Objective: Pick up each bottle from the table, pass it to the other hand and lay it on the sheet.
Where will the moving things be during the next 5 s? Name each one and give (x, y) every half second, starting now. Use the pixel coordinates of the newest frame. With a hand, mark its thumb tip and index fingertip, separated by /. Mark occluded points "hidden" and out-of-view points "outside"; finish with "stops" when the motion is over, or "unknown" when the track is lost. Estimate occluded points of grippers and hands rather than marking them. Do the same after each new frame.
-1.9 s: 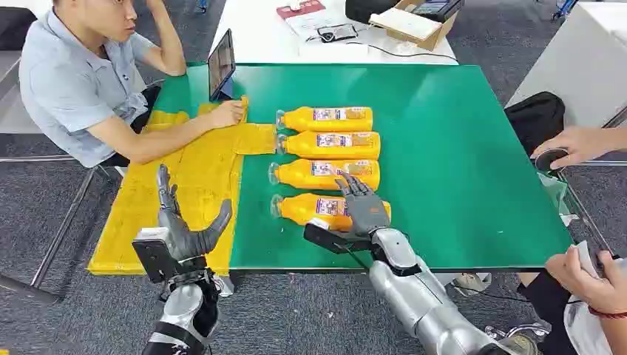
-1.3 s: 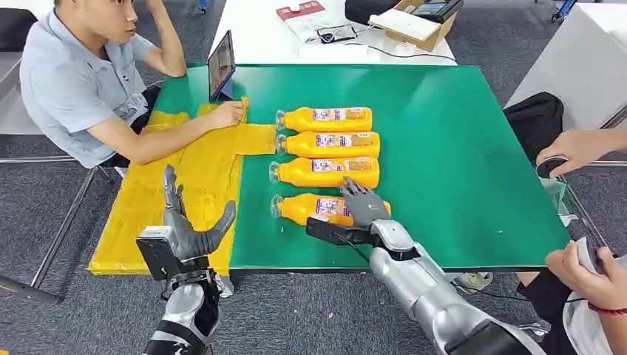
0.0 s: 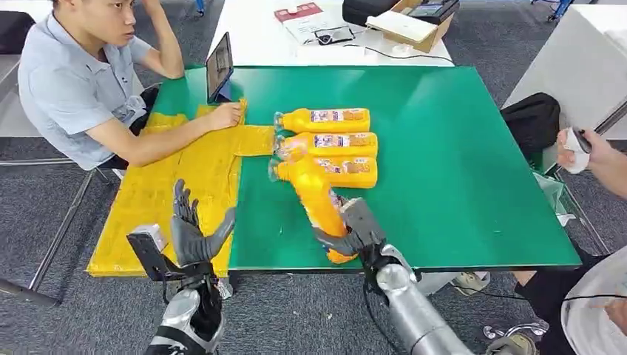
orange detergent bottle: (319, 201) (282, 215) (245, 229) (238, 230) (235, 228) (218, 220) (176, 201) (177, 171) (193, 185) (190, 196) (192, 202)
left robot hand: (232, 209)/(180, 180) (244, 225)/(203, 187) (255, 242)/(227, 193) (254, 244)/(231, 193) (248, 241)/(231, 198) (222, 212)/(191, 203) (187, 193)/(152, 183) (201, 181)/(165, 151) (211, 201)/(213, 156) (217, 212)/(216, 171) (224, 202)/(213, 162)
right robot hand: (315, 230)/(333, 197) (290, 246)/(297, 209) (265, 262)/(262, 221) (258, 262)/(252, 220) (255, 260)/(249, 218) (233, 259)/(240, 204) (245, 240)/(249, 192) (255, 237)/(254, 185) (257, 243)/(251, 190) (257, 247)/(250, 194) (258, 250)/(253, 194)
left person's right hand: (236, 105)/(240, 111) (237, 104)/(240, 110) (237, 103)/(241, 110) (237, 103)/(241, 110) (237, 103)/(241, 110) (238, 103)/(242, 110) (238, 103)/(242, 110) (238, 103)/(242, 110) (237, 103)/(241, 110) (236, 101)/(240, 108) (252, 118)/(254, 128)
right person's right hand: (582, 132)/(562, 135) (594, 185)/(577, 196) (605, 237)/(592, 257) (615, 249)/(603, 271) (615, 252)/(602, 274) (606, 226)/(591, 247) (609, 204)/(591, 228) (612, 191)/(591, 217) (612, 189)/(592, 216) (612, 193)/(592, 219) (606, 189)/(584, 202)
right person's left hand: (619, 302)/(606, 308) (622, 300)/(613, 306) (625, 298)/(619, 304) outside (619, 312)/(600, 318) outside outside (556, 282)/(528, 289) (518, 279)/(487, 282) (558, 264)/(519, 266) (591, 275)/(560, 278)

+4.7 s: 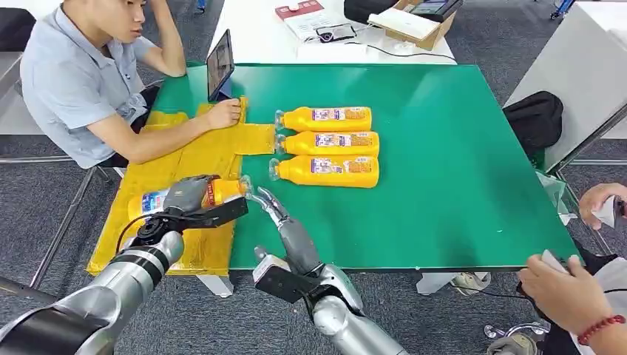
orange detergent bottle: (189, 200) (195, 203) (197, 206) (195, 205) (191, 186) (190, 154) (192, 123) stops
orange detergent bottle: (326, 172) (326, 172) (330, 178) (334, 201) (332, 207) (330, 202) (326, 196) (306, 195) (297, 172) (256, 209) (236, 226)
left robot hand: (219, 216)/(218, 177) (227, 193)/(210, 153) (224, 171)/(194, 133) (180, 183)/(130, 148) (163, 193)/(99, 156) (167, 190)/(102, 151) (173, 185)/(110, 144) (203, 201)/(159, 155) (249, 250)/(222, 202) (250, 242)/(220, 189) (248, 230)/(216, 174)
right robot hand: (258, 249)/(249, 195) (259, 250)/(256, 193) (263, 253)/(268, 192) (312, 237)/(324, 184) (348, 223)/(359, 180) (353, 221)/(360, 183) (351, 221)/(355, 185) (331, 229)/(334, 190) (311, 220)/(324, 177) (292, 252)/(291, 202) (271, 266)/(270, 216)
left person's right hand: (236, 101)/(240, 108) (263, 129)/(264, 142) (287, 163)/(286, 180) (291, 189)/(291, 207) (261, 176)/(265, 195) (241, 148)/(245, 163) (241, 120)/(241, 131) (246, 145)/(249, 153) stops
right person's right hand: (612, 195)/(592, 221) (603, 185)/(578, 190) (584, 172)/(557, 161) (550, 178)/(525, 166) (529, 191)/(509, 179) (535, 191)/(516, 184) (557, 186)/(534, 186) (578, 171)/(555, 182) (615, 184)/(601, 213) (620, 235)/(610, 256) (623, 256)/(615, 275)
right person's left hand: (574, 258)/(532, 259) (602, 287)/(579, 290) (625, 310)/(617, 315) outside outside outside outside outside outside outside outside

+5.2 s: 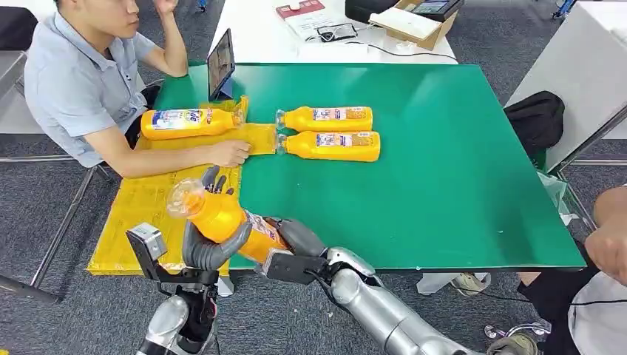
orange detergent bottle: (233, 227) (238, 225) (236, 208) (212, 185) (190, 177) (194, 191) (208, 212) (215, 218) (216, 218) (209, 220) (198, 216)
orange detergent bottle: (330, 145) (330, 145) (330, 145) (330, 145) (330, 145) (330, 145) (330, 145) (330, 145) (338, 173) (343, 217) (334, 239)
left robot hand: (247, 224)/(215, 167) (255, 225)/(240, 181) (251, 204)/(231, 168) (233, 179)/(194, 153) (217, 178)/(191, 148) (223, 199)/(221, 161) (240, 223)/(250, 183) (253, 213)/(247, 166) (223, 188)/(189, 145) (185, 170)/(124, 137) (190, 174)/(127, 139)
right robot hand: (262, 267)/(265, 219) (263, 267)/(269, 219) (249, 260)/(255, 196) (271, 232)/(271, 170) (301, 211)/(298, 160) (308, 210)/(303, 162) (305, 213)/(297, 167) (303, 212)/(297, 165) (314, 219)/(316, 169) (334, 222)/(345, 172) (344, 215)/(357, 172)
left person's right hand: (246, 144)/(249, 153) (246, 144)/(249, 153) (246, 144)/(249, 153) (246, 144)/(249, 153) (247, 144)/(250, 153) (248, 144)/(250, 153) (249, 145)/(251, 154) (271, 133)/(276, 150) (290, 164)/(292, 186) (297, 205)/(294, 228) (290, 206)/(285, 230)
left person's left hand: (157, 3)/(167, 1) (152, 14)/(159, 6) (140, 20)/(147, 10) (141, 25)/(147, 14) (152, 32)/(162, 31) (151, 31)/(161, 34) (141, 21)/(147, 20) (148, 24)/(154, 22) (161, 30)/(175, 31) (170, 36)/(192, 42) (167, 37)/(190, 46)
right person's right hand: (624, 257)/(616, 276) (625, 249)/(619, 267) (621, 215)/(608, 239) (609, 188)/(584, 208) (602, 180)/(570, 195) (601, 182)/(569, 195) (600, 185)/(567, 197) (602, 175)/(569, 180) (578, 170)/(551, 166) (545, 176)/(524, 165) (571, 182)/(544, 172)
right person's left hand: outside outside outside (584, 319)/(545, 319) (547, 299)/(513, 300) (543, 281)/(508, 280) (577, 274)/(536, 267) (612, 299)/(594, 300) outside outside outside

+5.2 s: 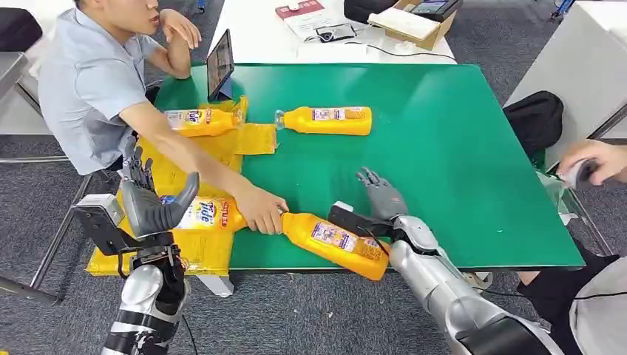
orange detergent bottle: (194, 213) (187, 200) (194, 196) (179, 168) (177, 149) stops
orange detergent bottle: (330, 241) (319, 203) (334, 214) (335, 212) (335, 212) (335, 211) (335, 210) (334, 209) (334, 207) (333, 191) (320, 170)
left robot hand: (194, 174)/(132, 138) (198, 170)/(135, 134) (197, 172)/(134, 136) (194, 175)/(131, 141) (187, 183)/(122, 148) (179, 185)/(112, 152) (176, 186)/(108, 153) (174, 187)/(106, 154) (173, 188)/(107, 157) (192, 209)/(134, 172) (231, 247)/(188, 198)
right robot hand: (345, 215)/(358, 175) (315, 191)/(316, 144) (309, 202)/(311, 162) (309, 223)/(313, 187) (316, 228)/(324, 188) (325, 228)/(332, 186) (334, 228)/(342, 187) (341, 228)/(347, 190) (347, 227)/(350, 193) (343, 219)/(354, 181) (322, 212)/(345, 167)
left person's right hand: (286, 206)/(280, 230) (272, 181)/(270, 204) (288, 189)/(283, 218) (254, 154)/(254, 176) (236, 131)/(238, 151) (212, 167)/(208, 179) (215, 176)/(210, 185) (217, 176)/(212, 185) (216, 176)/(212, 186) (215, 176)/(211, 186) (210, 174)/(205, 184)
left person's left hand: (167, 37)/(189, 46) (168, 38)/(191, 47) (168, 37)/(191, 45) (164, 41)/(185, 47) (150, 39)/(164, 42) (133, 21)/(140, 21) (131, 19)/(139, 17) (137, 24)/(142, 23) (141, 30)/(146, 29) (137, 24)/(143, 22) (126, 17)/(137, 15)
right person's right hand: (593, 180)/(562, 172) (618, 167)/(591, 175) (599, 211)/(567, 201) (596, 203)/(569, 188) (608, 197)/(581, 179) (612, 195)/(586, 178) (613, 194)/(591, 178) (611, 198)/(588, 186) (617, 176)/(592, 174) (619, 159)/(598, 173) (615, 195)/(599, 220)

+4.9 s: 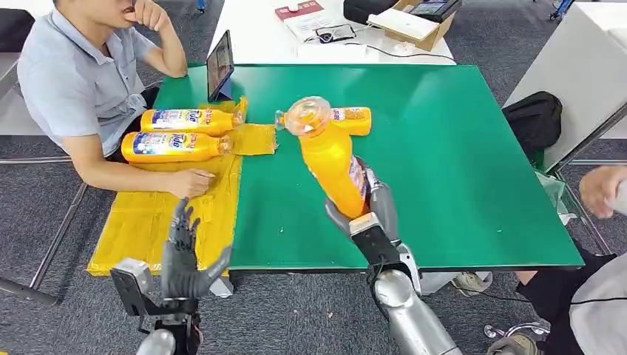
orange detergent bottle: (332, 162) (273, 202) (227, 234) (236, 230) (233, 228) (225, 220) (206, 195) (191, 177) (198, 189) (205, 200) (209, 207)
left robot hand: (229, 248)/(185, 199) (240, 244)/(199, 191) (251, 243)/(215, 186) (265, 250)/(234, 191) (261, 242)/(234, 200) (248, 224)/(220, 199) (226, 206)/(201, 173) (209, 194)/(191, 155) (217, 206)/(213, 168) (227, 221)/(228, 173) (226, 222)/(215, 172)
right robot hand: (328, 204)/(357, 160) (296, 242)/(297, 194) (270, 271)/(251, 220) (272, 267)/(255, 215) (267, 266)/(247, 209) (235, 277)/(241, 210) (238, 275)/(240, 207) (241, 274)/(240, 205) (244, 274)/(243, 207) (250, 271)/(249, 206) (259, 272)/(260, 208)
left person's right hand: (214, 176)/(209, 185) (195, 168)/(190, 179) (170, 167)/(166, 178) (126, 186)/(122, 198) (127, 186)/(122, 197) (127, 186)/(122, 197) (128, 186)/(122, 197) (128, 186)/(122, 197) (127, 186)/(122, 197) (128, 186)/(123, 197) (166, 170)/(160, 181)
right person's right hand: (614, 186)/(598, 212) (619, 229)/(606, 251) (623, 264)/(614, 283) (625, 269)/(618, 288) (626, 277)/(620, 296) (625, 265)/(615, 284) (615, 240)/(600, 259) (607, 219)/(587, 238) (603, 214)/(583, 231) (601, 213)/(582, 230) (600, 205)/(578, 217)
right person's left hand: outside outside outside outside outside outside outside (582, 305)/(544, 308) (531, 302)/(497, 306) (560, 285)/(520, 286) (585, 274)/(540, 272)

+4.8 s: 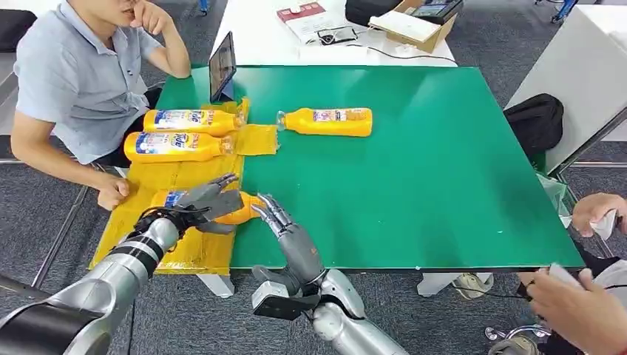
orange detergent bottle: (209, 207) (209, 207) (209, 207) (208, 206) (198, 198) (173, 173) stops
orange detergent bottle: (326, 120) (326, 120) (328, 136) (333, 202) (328, 209) (329, 204) (326, 206) (323, 204) (315, 193) (306, 172) (275, 187)
left robot hand: (233, 229)/(236, 176) (214, 212)/(183, 168) (196, 204)/(134, 167) (184, 225)/(110, 185) (190, 219)/(119, 177) (193, 210)/(123, 170) (201, 203)/(133, 160) (202, 198)/(135, 157) (204, 206)/(144, 167) (220, 233)/(173, 188) (241, 254)/(205, 193)
right robot hand: (255, 269)/(253, 206) (267, 278)/(271, 210) (289, 282)/(298, 213) (340, 262)/(349, 204) (349, 232)/(361, 179) (357, 219)/(366, 176) (349, 219)/(354, 180) (346, 219)/(353, 185) (337, 219)/(347, 184) (323, 217)/(343, 178) (302, 234)/(317, 188)
left person's right hand: (128, 186)/(123, 197) (221, 145)/(215, 158) (295, 130)/(288, 144) (286, 198)/(284, 215) (257, 192)/(260, 212) (207, 180)/(202, 198) (115, 231)/(108, 249) (122, 229)/(114, 249) (126, 228)/(118, 247) (130, 227)/(123, 244) (131, 228)/(124, 244)
left person's left hand: (131, 24)/(139, 21) (135, 27)/(141, 22) (140, 31)/(145, 25) (147, 33)/(154, 29) (144, 31)/(150, 27) (130, 19)/(137, 17) (133, 9)/(140, 9) (125, 13)/(131, 12) (121, 13)/(130, 13) (123, 7)/(134, 10) (126, 3)/(137, 8)
right person's right hand: (601, 213)/(581, 230) (599, 194)/(574, 198) (591, 179)/(562, 171) (556, 181)/(530, 170) (530, 193)/(505, 180) (517, 217)/(493, 206) (507, 230)/(488, 219) (516, 231)/(495, 220) (547, 204)/(521, 204) (591, 195)/(568, 214) (617, 250)/(607, 276)

